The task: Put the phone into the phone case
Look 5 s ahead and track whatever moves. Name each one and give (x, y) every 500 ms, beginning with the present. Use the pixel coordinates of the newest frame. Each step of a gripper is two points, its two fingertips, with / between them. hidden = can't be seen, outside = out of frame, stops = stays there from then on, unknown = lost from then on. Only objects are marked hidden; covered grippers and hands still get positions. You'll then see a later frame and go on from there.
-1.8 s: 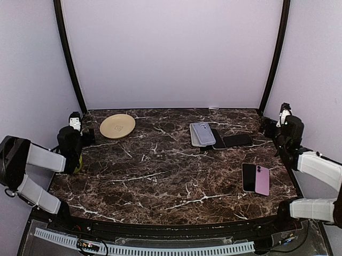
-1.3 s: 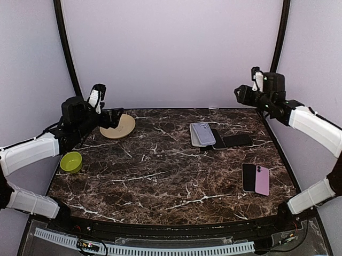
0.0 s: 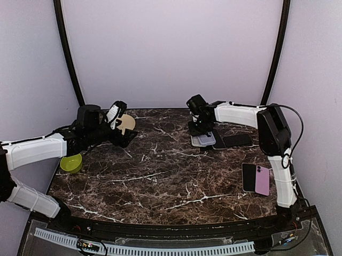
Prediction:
lavender phone case: (204, 133) (208, 127) (208, 144) (206, 176) (206, 184) stops
robot's left gripper: (122, 123)/(137, 134) (122, 123)/(138, 134) (123, 123)/(138, 135) (124, 124)/(139, 136) (124, 126)/(140, 138) (124, 126)/(139, 139) (124, 127)/(139, 140) (126, 130)/(141, 143) (127, 132)/(142, 145) stops
robot's right gripper: (196, 133)/(198, 132) (198, 130)/(198, 130) (202, 124)/(202, 124) (198, 171)/(198, 171) (197, 186)/(197, 186) (189, 181)/(206, 180) (215, 129)/(238, 130) (238, 124)/(256, 127) (230, 126)/(246, 126) (228, 130)/(244, 129) (227, 141)/(245, 137)

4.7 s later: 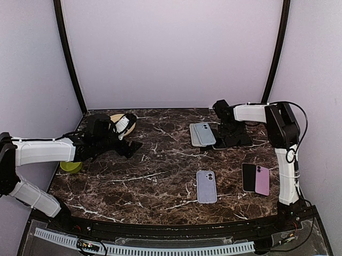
black phone: (237, 140) (237, 146) (244, 146) (245, 146) (246, 146) (246, 145) (238, 128) (223, 111) (217, 116) (209, 130) (209, 161)
robot's left gripper: (127, 132)/(142, 145) (128, 132)/(142, 146) (129, 132)/(143, 146) (129, 132)/(143, 147) (130, 132)/(144, 147) (130, 132)/(144, 147) (130, 132)/(144, 147) (131, 133)/(144, 148) (132, 136)/(145, 151) (133, 137)/(146, 151) (136, 138)/(149, 153)
robot's right gripper: (226, 135)/(242, 132) (234, 147)/(252, 143) (240, 146)/(259, 145) (238, 141)/(255, 143) (238, 144)/(253, 146) (240, 144)/(252, 145) (235, 122)/(248, 123) (216, 107)/(223, 107) (218, 111)/(215, 107) (202, 127)/(211, 127) (203, 154)/(220, 156)

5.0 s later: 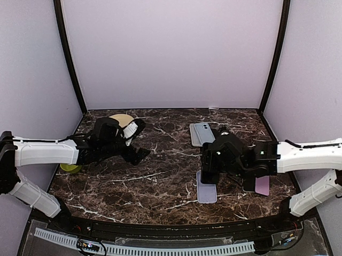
black phone: (209, 164) (207, 181) (207, 185) stops
robot's left gripper: (136, 137)/(149, 152) (135, 138)/(149, 153) (135, 139)/(149, 154) (136, 139)/(150, 155) (136, 140)/(150, 155) (136, 141)/(149, 156) (140, 140)/(153, 153) (184, 174)/(194, 177) (193, 180)/(201, 180) (196, 185)/(201, 185) (196, 185)/(200, 184)
robot's right gripper: (202, 157)/(219, 158) (198, 174)/(215, 173) (198, 178)/(215, 177) (198, 180)/(214, 179) (198, 182)/(214, 181) (195, 182)/(217, 181) (203, 173)/(220, 173) (214, 179)/(221, 179) (213, 183)/(216, 183) (214, 182)/(217, 182) (216, 182)/(221, 181)

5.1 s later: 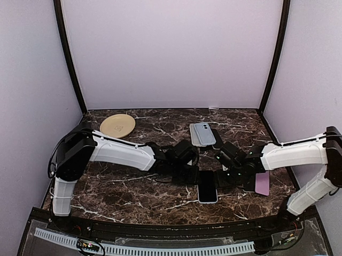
lavender phone case: (207, 187) (207, 187) (206, 187) (204, 179) (194, 143) (187, 126) (185, 124) (184, 129) (183, 139) (183, 147) (182, 151)
black phone: (207, 186) (207, 186) (206, 186) (204, 178) (194, 142) (187, 126) (185, 124) (184, 129) (183, 139) (183, 148) (182, 152)
robot's left gripper: (194, 181)/(200, 181) (172, 152)/(183, 152) (168, 158)/(179, 158) (167, 155)/(181, 156) (170, 131)/(181, 134) (169, 117)/(179, 119) (179, 119)/(182, 120) (180, 122)/(182, 123) (175, 134)/(176, 137) (177, 140)/(177, 144) (176, 133)/(177, 142)
robot's right gripper: (214, 183)/(227, 182) (196, 189)/(218, 186) (196, 191)/(214, 189) (197, 186)/(214, 183) (184, 138)/(203, 133) (176, 132)/(195, 124) (174, 133)/(193, 124) (174, 137)/(196, 124) (192, 145)/(194, 123) (190, 143)/(190, 141) (188, 149)/(188, 146)

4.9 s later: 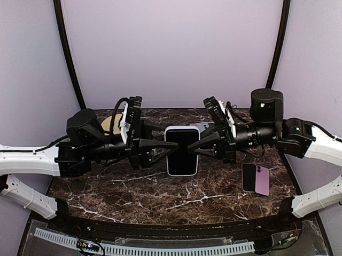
lavender phone case: (182, 151) (183, 152) (183, 155) (182, 155) (178, 150) (188, 144) (191, 141) (182, 126) (180, 122) (182, 121) (192, 127)
black phone: (182, 151) (183, 153) (183, 155) (182, 156) (178, 151) (188, 144) (191, 142) (183, 126) (181, 122) (183, 121) (193, 127)
robot's left gripper: (176, 132)/(177, 146) (177, 135)/(177, 138) (178, 139)/(178, 141) (178, 139)/(178, 141) (172, 134)/(172, 137) (175, 139)/(177, 152) (181, 157)/(182, 160) (177, 143)/(178, 145) (174, 136)/(177, 137) (176, 134)/(178, 136) (174, 136)/(184, 142)
robot's right gripper: (188, 148)/(188, 146) (189, 150)/(188, 145) (187, 143)/(187, 137) (187, 143)/(186, 138) (180, 152)/(180, 148) (189, 145)/(189, 143) (193, 142)/(193, 140) (184, 122)/(198, 110) (168, 118)/(189, 112) (167, 120)/(186, 115) (175, 125)/(194, 122)

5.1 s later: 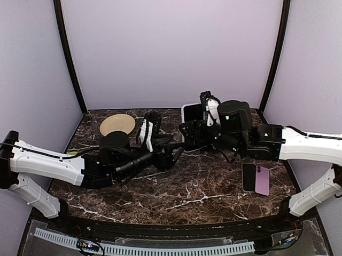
lavender phone case: (194, 127) (207, 155) (218, 181) stops
black phone: (194, 127) (208, 154) (218, 181) stops
light blue phone case: hidden hidden (204, 134) (204, 134) (204, 134) (204, 134) (205, 133) (208, 128) (189, 146) (192, 179) (194, 183)
robot's left gripper: (173, 137)/(186, 144) (161, 151)/(176, 154) (159, 153)/(174, 156) (156, 152)/(171, 155) (149, 147)/(165, 150) (147, 142)/(163, 146) (148, 144)/(164, 148) (147, 142)/(164, 146) (146, 137)/(161, 141) (140, 146)/(155, 148) (138, 145)/(154, 147)
robot's right gripper: (180, 127)/(199, 124) (206, 166)/(224, 165) (209, 178)/(226, 179) (208, 177)/(228, 179) (210, 142)/(221, 142) (209, 125)/(217, 125) (210, 131)/(211, 131) (215, 127)/(215, 127) (197, 142)/(197, 142) (200, 176)/(200, 176) (202, 179)/(202, 179)

